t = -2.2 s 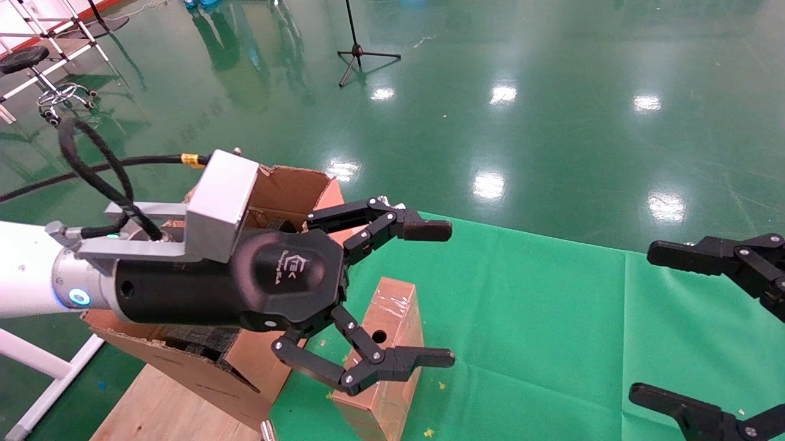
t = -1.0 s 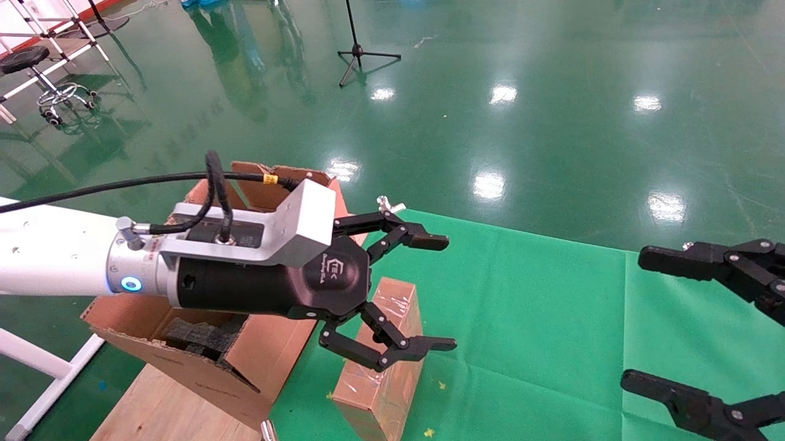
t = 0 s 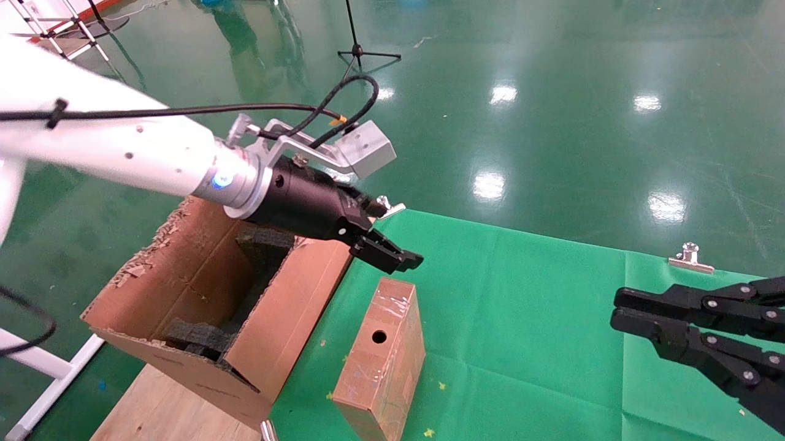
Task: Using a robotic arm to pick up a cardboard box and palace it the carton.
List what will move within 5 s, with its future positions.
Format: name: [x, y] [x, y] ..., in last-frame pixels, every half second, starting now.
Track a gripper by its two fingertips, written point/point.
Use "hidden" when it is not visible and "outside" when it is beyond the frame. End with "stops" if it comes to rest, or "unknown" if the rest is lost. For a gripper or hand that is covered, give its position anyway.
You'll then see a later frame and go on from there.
small taped cardboard box: [379, 360] [379, 360] [379, 360] [379, 360] [379, 360] [373, 343] [365, 321] [242, 241] [167, 212] [177, 250] [193, 265]
robot's left gripper: [411, 265]/[389, 221] [424, 290]/[385, 261] [412, 341]/[373, 308] [408, 364]/[371, 328] [408, 363]/[372, 328] [405, 358]/[379, 333] [380, 299]/[370, 287] [252, 165]/[245, 157] [176, 197]/[168, 191] [192, 240]/[185, 236] [190, 249]/[183, 247]
robot's right gripper: [721, 369]/[725, 341] [721, 358]/[722, 351] [721, 358]/[722, 351] [721, 358]/[722, 351] [721, 364]/[724, 344] [725, 391]/[734, 325] [743, 429]/[757, 305] outside/[769, 299] stops

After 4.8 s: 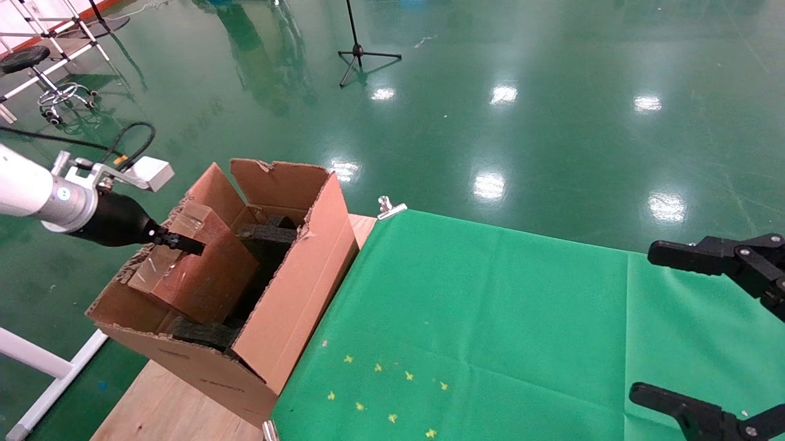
small taped cardboard box: [195, 266] [190, 264] [187, 262] [190, 244] [194, 266] [197, 282] [202, 293] [215, 299] [228, 305] [235, 309] [235, 309]
robot's left gripper: [196, 248]/[188, 245] [184, 255]/[176, 254] [180, 249]/[173, 247] [185, 220]/[178, 217] [191, 251]/[185, 248] [199, 276]/[193, 274] [204, 283]/[198, 281] [205, 280]/[196, 278] [209, 250]/[190, 244] [215, 182]/[182, 172] [240, 184]/[205, 172]

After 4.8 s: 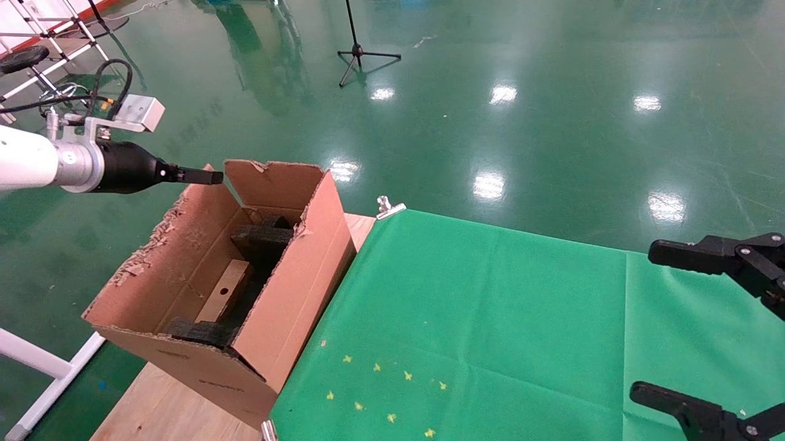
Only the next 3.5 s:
robot's left gripper: [222, 178]/[186, 167] [283, 191]/[252, 176] [355, 208]/[330, 184] [410, 246]/[394, 198] [432, 341]/[433, 244] [429, 386]/[438, 267] [430, 372]/[437, 260] [431, 369]/[437, 258]

